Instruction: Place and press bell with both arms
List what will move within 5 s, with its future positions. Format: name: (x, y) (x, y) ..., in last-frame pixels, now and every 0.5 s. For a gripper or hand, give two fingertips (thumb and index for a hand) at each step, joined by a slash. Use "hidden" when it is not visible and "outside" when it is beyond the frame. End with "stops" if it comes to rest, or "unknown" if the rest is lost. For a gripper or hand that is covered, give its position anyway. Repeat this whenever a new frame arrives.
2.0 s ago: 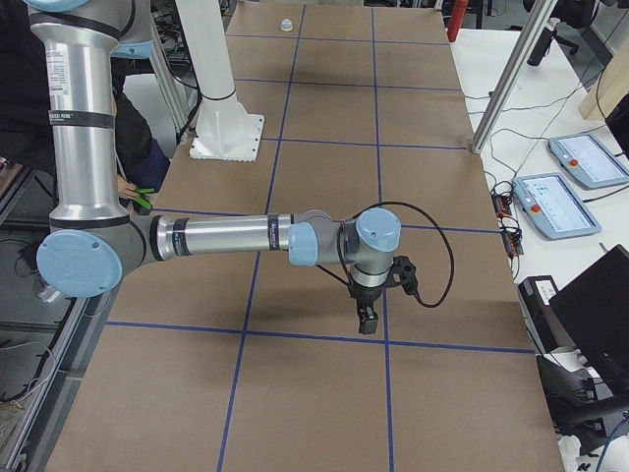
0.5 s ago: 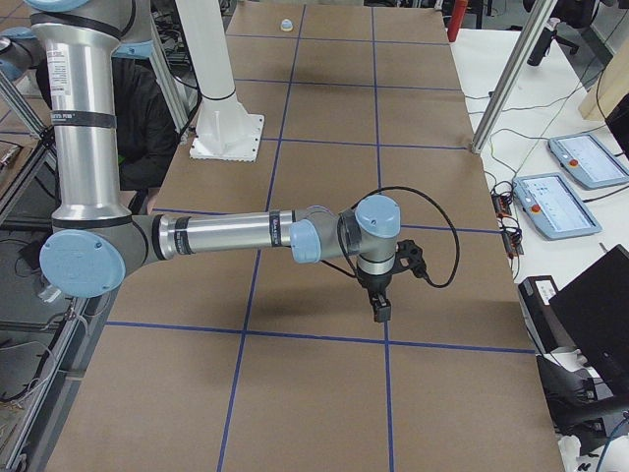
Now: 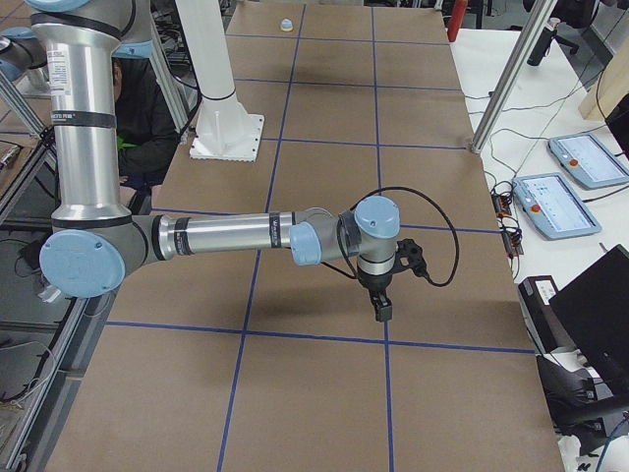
green-handled reacher stick: (122, 169) (123, 177) (123, 180) stops
hand on the right: (126, 178)/(122, 183) (125, 162)/(126, 169) (125, 157)/(127, 164) (125, 158)/(127, 164) (125, 158)/(127, 164) (126, 158)/(128, 164) (126, 158)/(128, 164) (126, 158)/(128, 164) (126, 158)/(128, 164) (126, 158)/(128, 164) (122, 165)/(122, 173)
robot's left gripper: outside/(355, 6) (336, 14)/(333, 21) (312, 14)/(309, 22) (301, 14)/(297, 22) (295, 19)/(290, 27) (292, 22)/(287, 29) (291, 24)/(285, 31) (289, 26)/(283, 33) stops

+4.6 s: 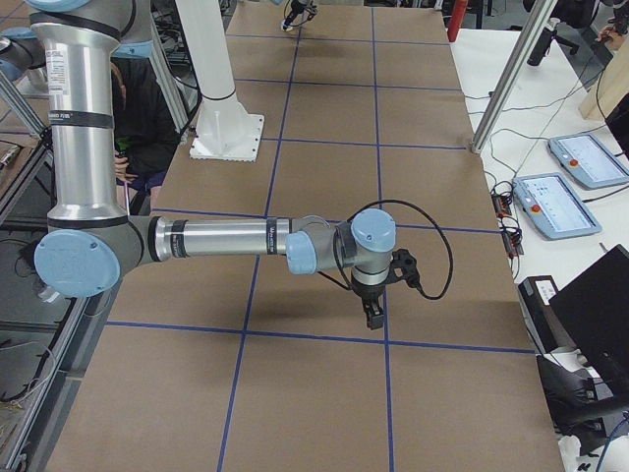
small blue and white bell: (286, 26) (287, 26) (287, 26) (294, 26) (309, 26) (330, 29) (351, 31) (361, 47) (361, 72) (361, 97) (356, 112)
green-handled reacher stick: (125, 180) (124, 183) (123, 185) (120, 189) (123, 191) (126, 194) stops
hand on the right: (126, 158)/(128, 164) (122, 166)/(121, 174) (118, 174)/(116, 185) (125, 188)/(126, 202) (142, 199)/(143, 208) (141, 198)/(142, 208) (140, 198)/(141, 208) (140, 198)/(140, 207) (140, 198)/(140, 207) (140, 198)/(140, 207) (132, 186)/(133, 199)
robot's left gripper: (288, 28)/(283, 34) (287, 29)/(283, 34) (289, 29)/(284, 34) (294, 30)/(289, 35) (307, 30)/(302, 34) (332, 32)/(328, 37) (352, 34)/(348, 40) (367, 41)/(364, 48) (368, 67)/(367, 75) (361, 97)/(361, 107) (352, 122)/(352, 131)

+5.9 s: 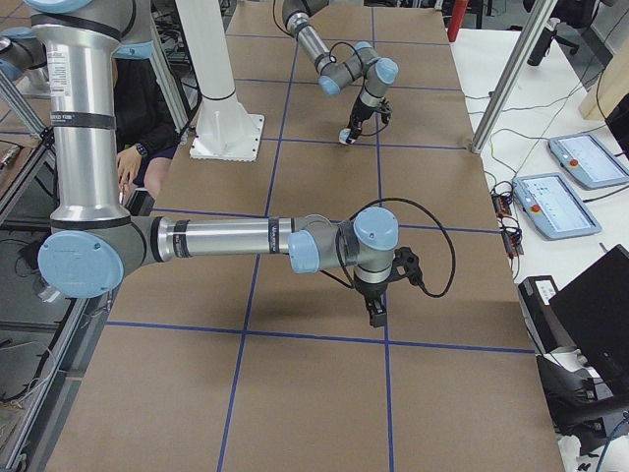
hand on the right: (117, 163)/(120, 181) (117, 158)/(119, 173) (119, 156)/(120, 170) (120, 154)/(122, 169) (118, 154)/(120, 167) (114, 154)/(118, 166) (110, 155)/(116, 165) (110, 156)/(115, 166) (111, 158)/(115, 167) (114, 161)/(118, 171) (117, 165)/(121, 174)
robot's left gripper: (346, 133)/(346, 143) (344, 137)/(344, 147) (351, 130)/(351, 143) (369, 96)/(371, 108) (369, 50)/(369, 58) (371, 13)/(366, 22) outside outside outside outside outside
robot's right gripper: (363, 291)/(374, 322) (363, 291)/(374, 322) (363, 290)/(375, 321) (368, 281)/(380, 311) (373, 247)/(383, 275) (370, 200)/(376, 225) (369, 153)/(371, 178) (359, 127)/(359, 148) (346, 116)/(347, 135) (344, 108)/(343, 124) (352, 112)/(351, 127)

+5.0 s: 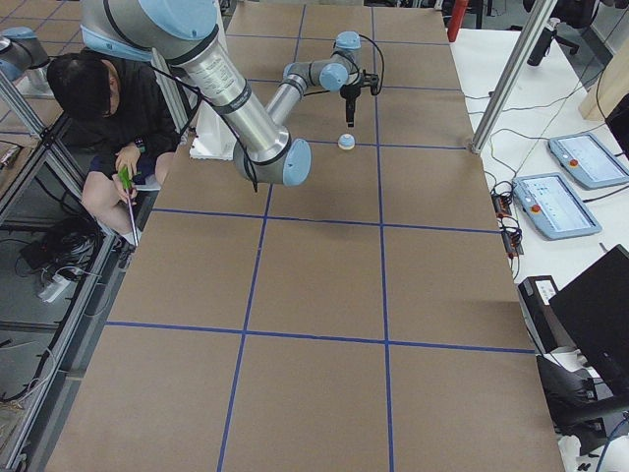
green-handled reacher stick: (130, 206) (136, 204) (137, 206) (135, 209) (136, 207) (141, 202) (147, 196) (147, 195) (147, 195) hidden hidden
hand on the left: (131, 190)/(129, 201) (137, 193)/(136, 203) (138, 195)/(137, 205) (136, 197)/(135, 207) (137, 197)/(136, 208) (140, 195)/(141, 208) (144, 194)/(146, 208) (141, 180)/(144, 194) (138, 163)/(141, 176) outside outside
hand on the right: (117, 164)/(120, 174) (124, 170)/(129, 178) (124, 172)/(131, 180) (122, 173)/(129, 180) (121, 174)/(128, 183) (120, 177)/(127, 187) (119, 180)/(127, 191) (122, 177)/(129, 188) (125, 174)/(131, 182) outside outside
robot's right gripper: (351, 111)/(350, 126) (352, 123)/(351, 132) (348, 131)/(348, 131) (346, 133)/(346, 133) (346, 135)/(346, 135) (345, 137)/(345, 137) (345, 138)/(345, 138) (344, 138)/(344, 138) (348, 126)/(348, 127) (364, 125)/(366, 137) (391, 162)/(400, 183)

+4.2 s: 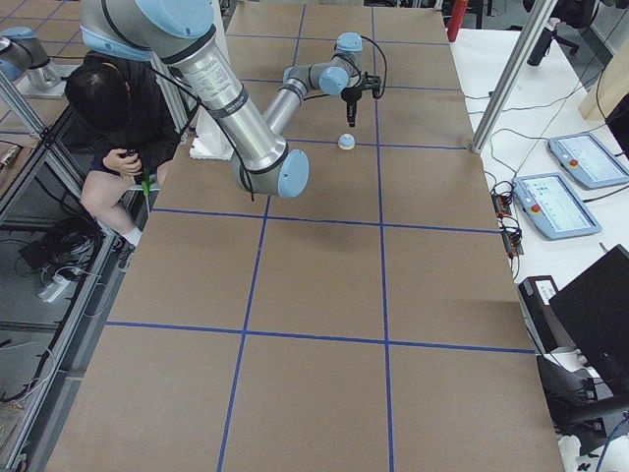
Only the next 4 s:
hand on the right: (126, 173)/(132, 181) outside outside outside (124, 181)/(125, 190) stops
robot's right gripper: (351, 123)/(351, 127) (373, 130)/(377, 146) (394, 181)/(405, 204) (376, 246)/(388, 275) (356, 274)/(364, 306) (356, 274)/(363, 306) stops

